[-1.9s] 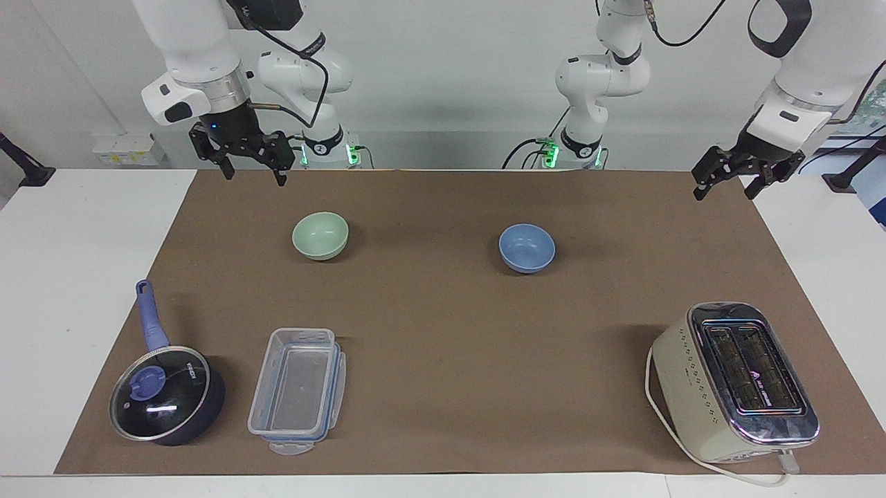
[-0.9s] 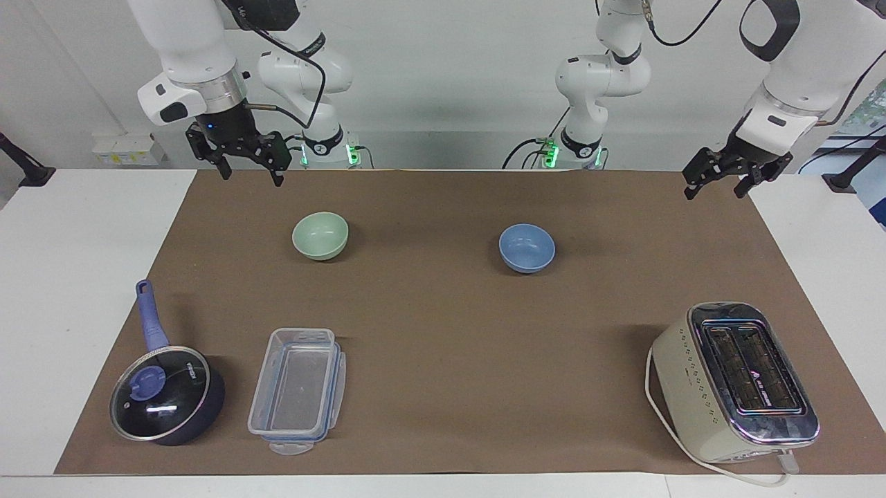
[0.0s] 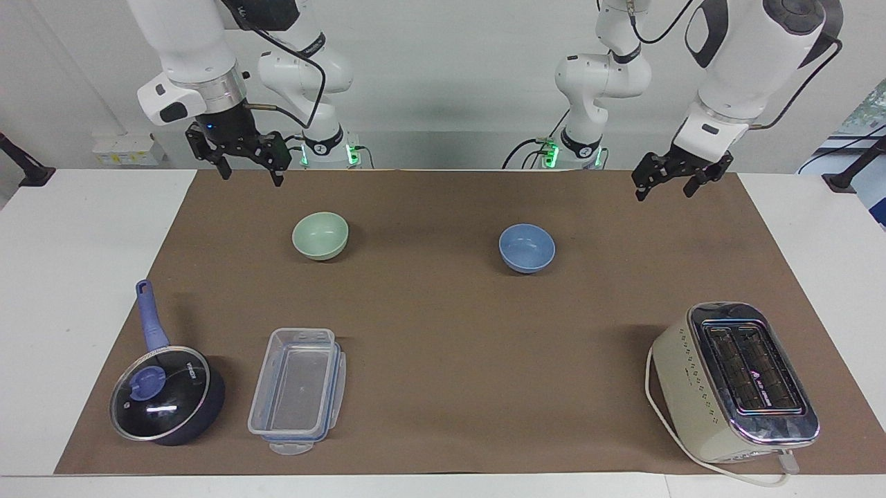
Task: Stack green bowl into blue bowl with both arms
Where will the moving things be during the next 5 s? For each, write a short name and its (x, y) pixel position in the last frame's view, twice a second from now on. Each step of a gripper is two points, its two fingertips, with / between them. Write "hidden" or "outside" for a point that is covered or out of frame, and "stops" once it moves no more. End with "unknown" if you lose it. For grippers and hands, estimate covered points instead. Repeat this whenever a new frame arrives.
blue bowl: (527, 248) (527, 248) (527, 248) (527, 248) (527, 248) (526, 248) (522, 250) (519, 255) (483, 242) (450, 228) (448, 231)
robot's left gripper: (641, 198)/(685, 193) (615, 207)/(658, 202) (589, 217)/(629, 211) (574, 226)/(613, 221) (562, 242)/(599, 237) (544, 254)/(576, 249) (543, 257)/(548, 256) (544, 256)/(546, 256) (506, 244)/(508, 243) (473, 231)/(474, 231) (468, 239)/(487, 238)

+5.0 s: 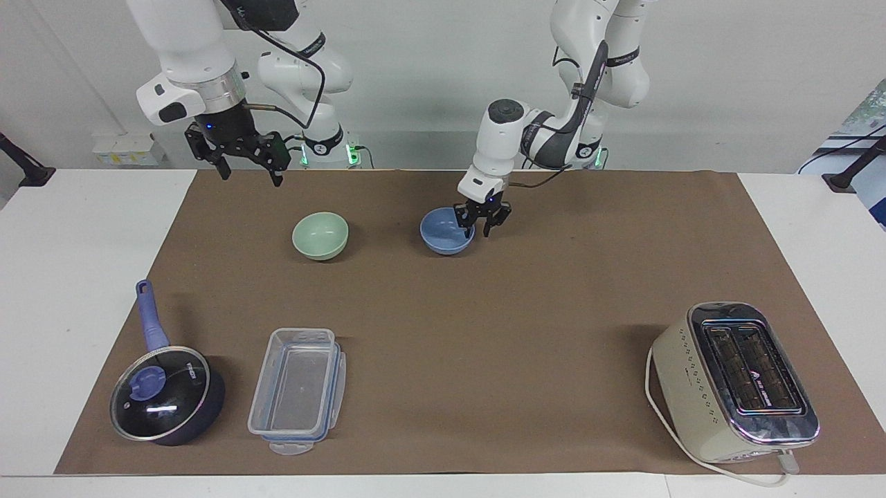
green bowl: (320, 235) (320, 235) (320, 235) (320, 235) (320, 235) (320, 235) (320, 235) (323, 237) (337, 235) (402, 220) (444, 217)
robot's left gripper: (468, 238)/(484, 237) (512, 251)/(547, 246) (571, 249)/(608, 244) (642, 236)/(681, 234) (688, 199)/(730, 198) (695, 196)/(739, 194) stops
robot's right gripper: (229, 176)/(277, 182) (230, 178)/(278, 185) (239, 208)/(282, 212) (267, 232)/(305, 234) (277, 236)/(312, 238) (283, 238)/(317, 239) (289, 239)/(313, 240) (297, 240)/(308, 240) (309, 233)/(311, 233) (379, 216)/(380, 216) (423, 219)/(425, 219)

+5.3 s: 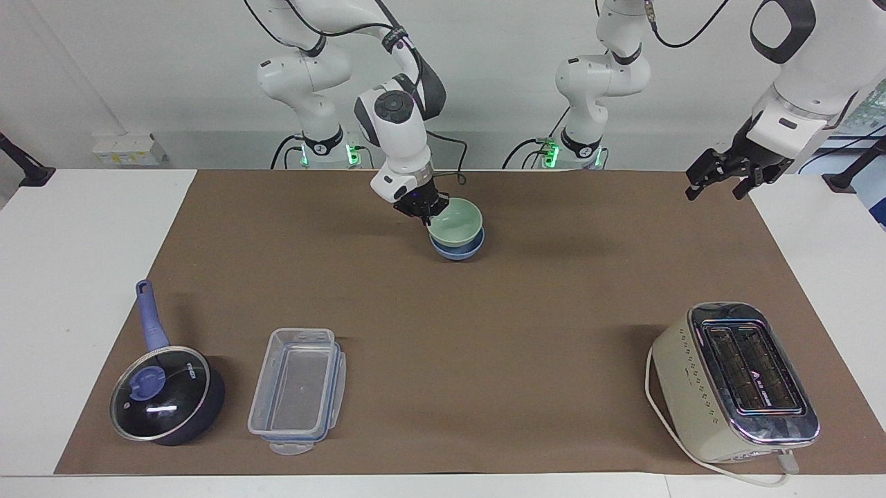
robot's right gripper: (426, 223)/(428, 223) (427, 225)/(429, 225) (430, 231)/(431, 231) (420, 231)/(441, 229) (397, 218)/(434, 217) (315, 216)/(355, 220) (246, 184)/(290, 192) (213, 174)/(263, 182) stops

